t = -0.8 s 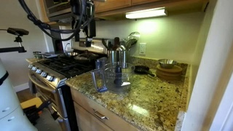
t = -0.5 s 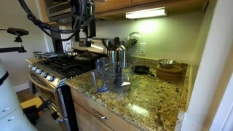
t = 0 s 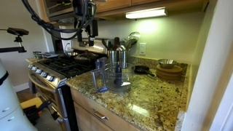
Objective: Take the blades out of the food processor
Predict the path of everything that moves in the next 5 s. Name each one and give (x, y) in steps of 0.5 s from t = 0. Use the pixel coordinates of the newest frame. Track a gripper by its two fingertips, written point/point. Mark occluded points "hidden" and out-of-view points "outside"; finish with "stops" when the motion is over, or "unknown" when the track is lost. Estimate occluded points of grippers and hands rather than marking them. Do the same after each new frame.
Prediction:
gripper: (91, 46)/(81, 42) (108, 48)/(97, 45) (120, 53)/(110, 52) (122, 61)/(112, 58) (122, 65)/(113, 62) (122, 66)/(113, 63) (123, 69)/(114, 66) (124, 70)/(115, 66) (122, 72)/(116, 69) (122, 73)/(117, 71) (122, 72)/(118, 70)

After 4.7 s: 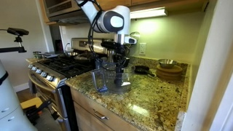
food processor blade with dark hub: (119, 78) (117, 70) (116, 62) (113, 54) (101, 51) (91, 56) (88, 65) (90, 71) (93, 74) stops
gripper: (122, 73)/(118, 71) (122, 70)/(117, 68) (120, 60)/(115, 59) (116, 48)/(111, 48) (104, 45)/(99, 45) (91, 52)/(86, 51) (91, 60)/(87, 59) (93, 69)/(89, 67) (95, 70)/(92, 68) (97, 67)/(90, 65) (97, 57)/(90, 55)

